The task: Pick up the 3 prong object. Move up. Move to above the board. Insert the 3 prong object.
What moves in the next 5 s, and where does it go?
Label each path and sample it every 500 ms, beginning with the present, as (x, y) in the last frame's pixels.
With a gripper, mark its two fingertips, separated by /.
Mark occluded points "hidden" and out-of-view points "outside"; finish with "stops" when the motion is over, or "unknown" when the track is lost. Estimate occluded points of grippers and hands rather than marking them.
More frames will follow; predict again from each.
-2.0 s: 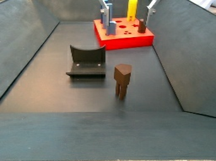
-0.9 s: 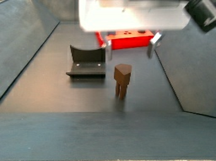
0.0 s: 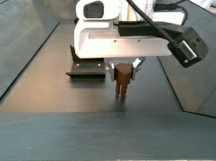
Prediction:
brown three-prong peg: (123, 79) (125, 80) (127, 71) (129, 54) (132, 31) (135, 9) (134, 1) hidden hidden hidden hidden
gripper: (115, 79)/(129, 78) (118, 79)/(132, 79) (118, 74)/(132, 73) (119, 55)/(135, 55) (123, 29)/(141, 30) (126, 4)/(144, 5) outside outside outside outside outside

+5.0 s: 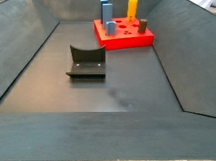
brown three-prong peg: hidden (127, 1) (128, 4) (128, 10) (128, 16) (127, 20) (130, 20) (128, 19) (129, 19) (128, 19) (128, 23)
gripper: outside outside outside (124, 4)/(134, 4) (123, 14)/(132, 14) (122, 16)/(130, 18) (125, 16)/(133, 18) (123, 16)/(131, 17) (124, 15)/(132, 17) (124, 16)/(131, 18) (125, 18)/(131, 21)

